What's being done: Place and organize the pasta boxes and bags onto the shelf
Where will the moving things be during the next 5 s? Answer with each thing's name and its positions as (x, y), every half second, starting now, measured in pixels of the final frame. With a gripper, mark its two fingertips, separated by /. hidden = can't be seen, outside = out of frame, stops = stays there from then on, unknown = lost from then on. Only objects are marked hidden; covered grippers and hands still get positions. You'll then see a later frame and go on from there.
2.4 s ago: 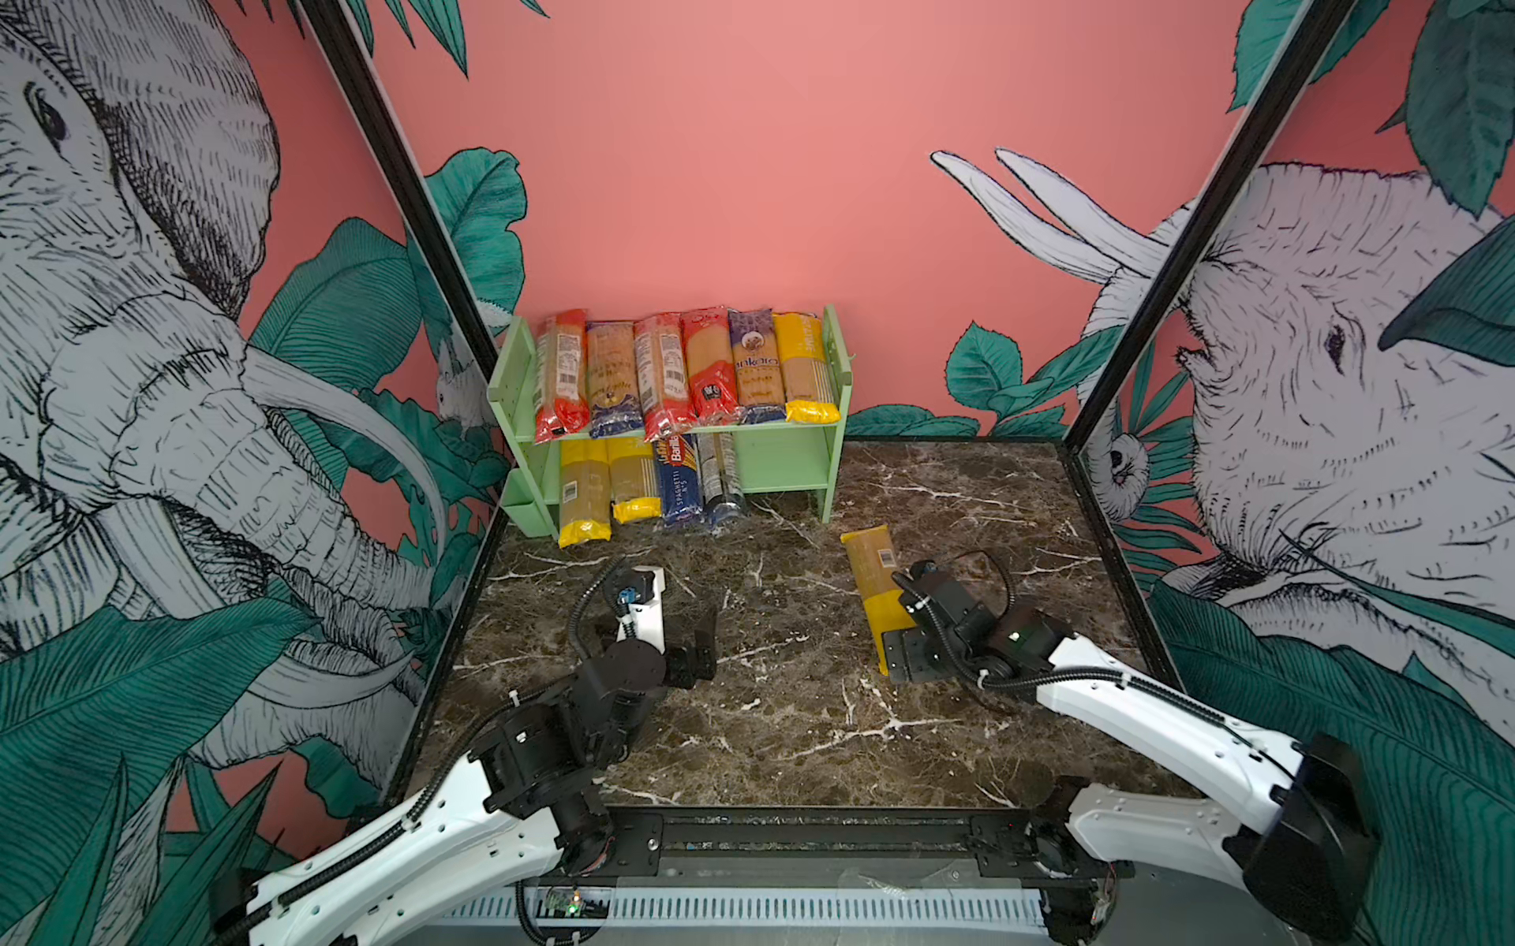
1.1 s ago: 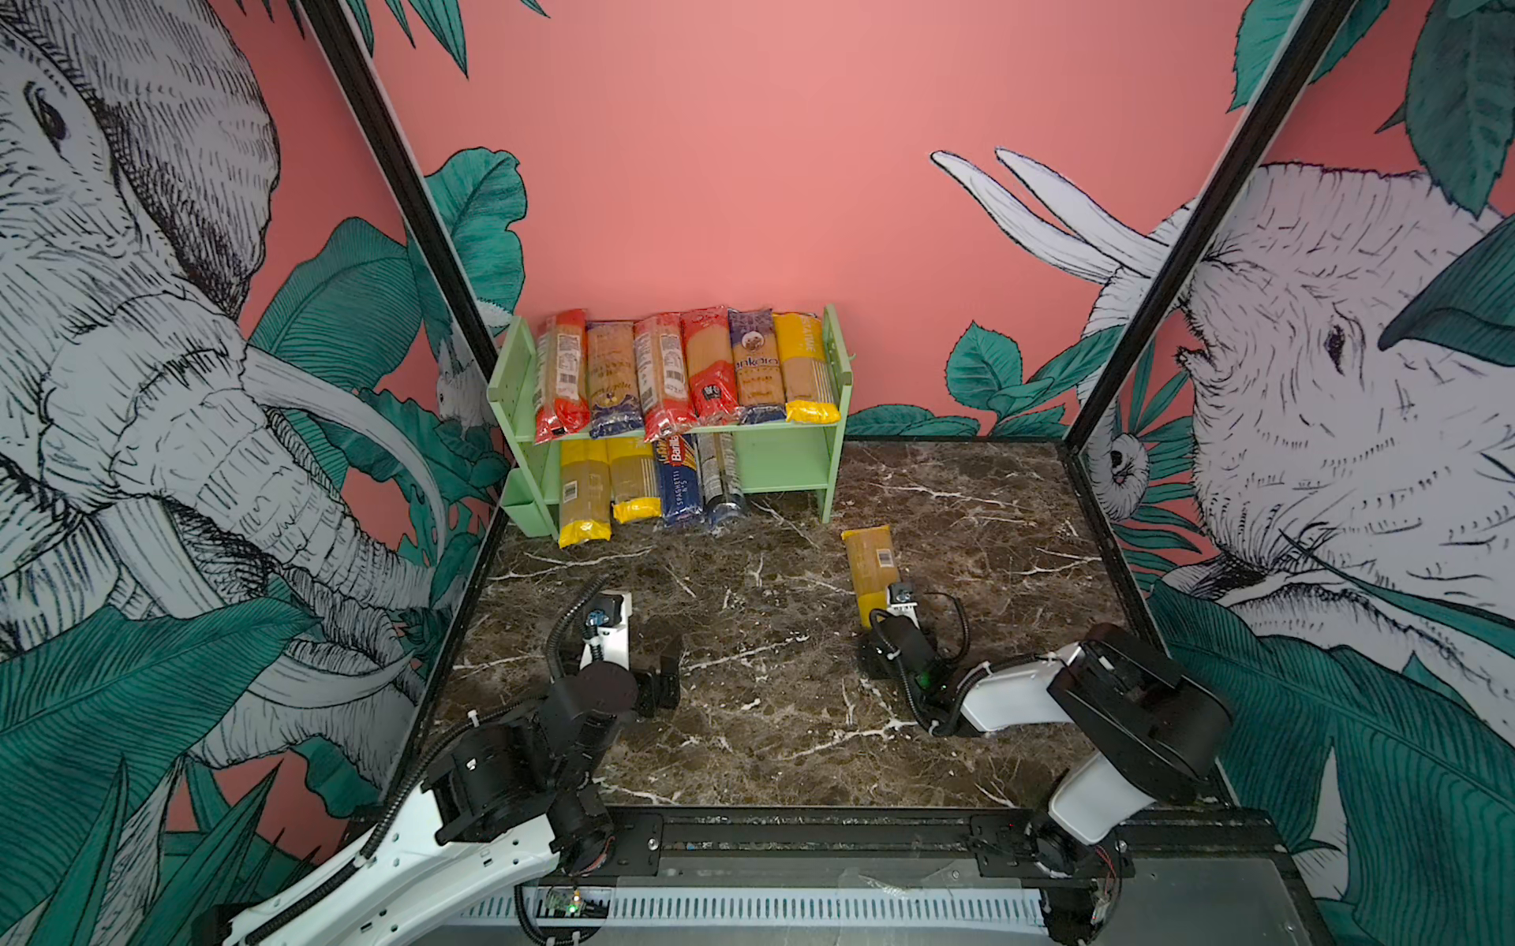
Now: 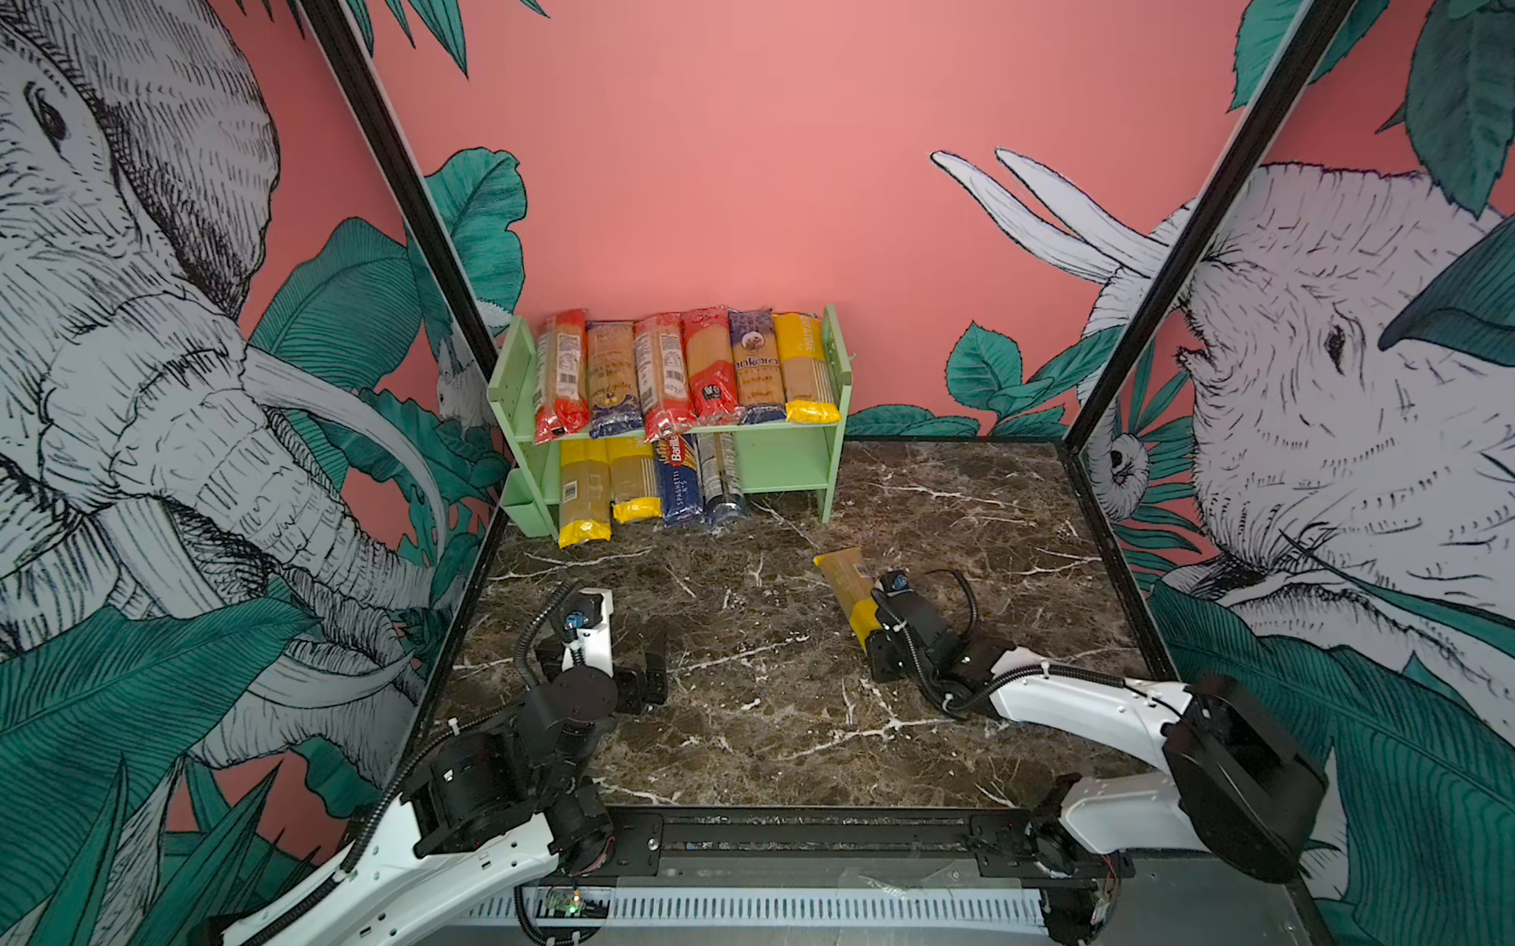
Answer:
yellow spaghetti bag: (862, 610) (852, 605) (840, 575) (824, 539) (794, 502) (775, 475) (766, 460) stops
robot's left gripper: (595, 624)/(667, 631) (593, 615)/(667, 623) (598, 601)/(674, 609) (599, 594)/(675, 602) (598, 592)/(674, 600) (597, 593)/(673, 602) (591, 593)/(668, 602) (584, 595)/(662, 603) (579, 597)/(658, 605) (579, 598)/(657, 605) (557, 606)/(636, 609)
robot's right gripper: (867, 643)/(886, 640) (862, 639)/(880, 634) (855, 611)/(874, 605) (837, 577)/(856, 570) (804, 544)/(823, 538) (777, 515)/(795, 510) (767, 494)/(786, 490) (761, 476)/(779, 474) (754, 477)/(790, 474) (758, 463)/(814, 461) (775, 478)/(834, 479)

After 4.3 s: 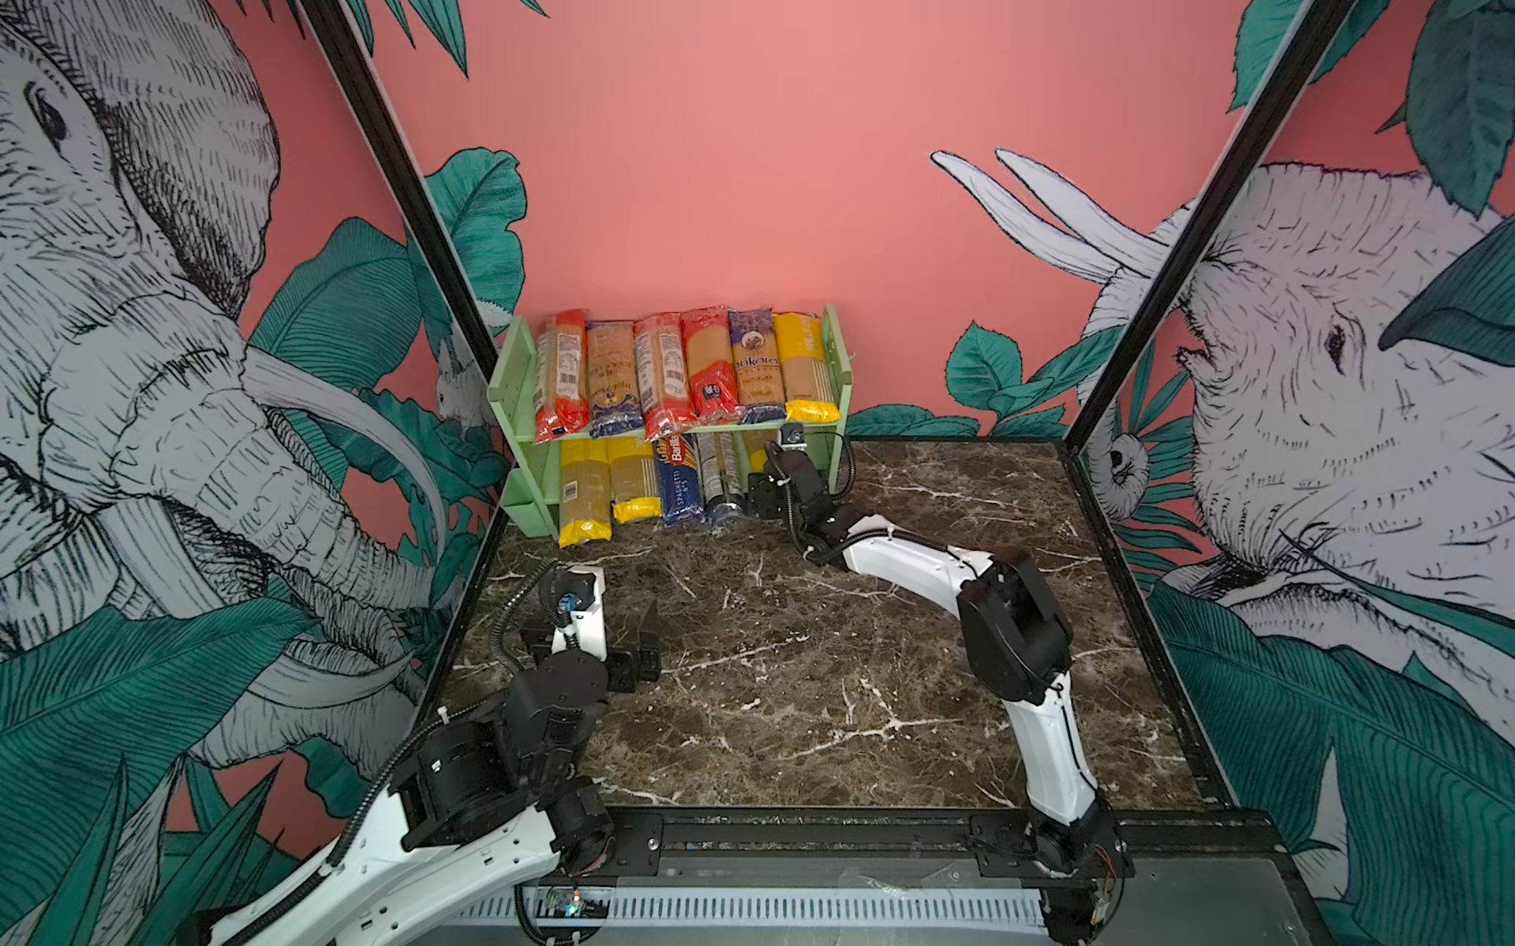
robot's left gripper: (579, 597)/(657, 605) (571, 601)/(649, 606) (538, 615)/(619, 614) (582, 612)/(657, 615) (593, 615)/(660, 614) (548, 601)/(611, 590) (550, 596)/(611, 589) (563, 567)/(622, 561) (583, 562)/(640, 564) stops
robot's right gripper: (755, 475)/(803, 471) (771, 458)/(828, 460) (813, 506)/(876, 501) (911, 575)/(981, 567) (954, 599)/(1022, 602) (973, 606)/(1040, 612) (991, 591)/(1058, 600) (999, 584)/(1060, 595) (986, 568)/(1045, 574) stops

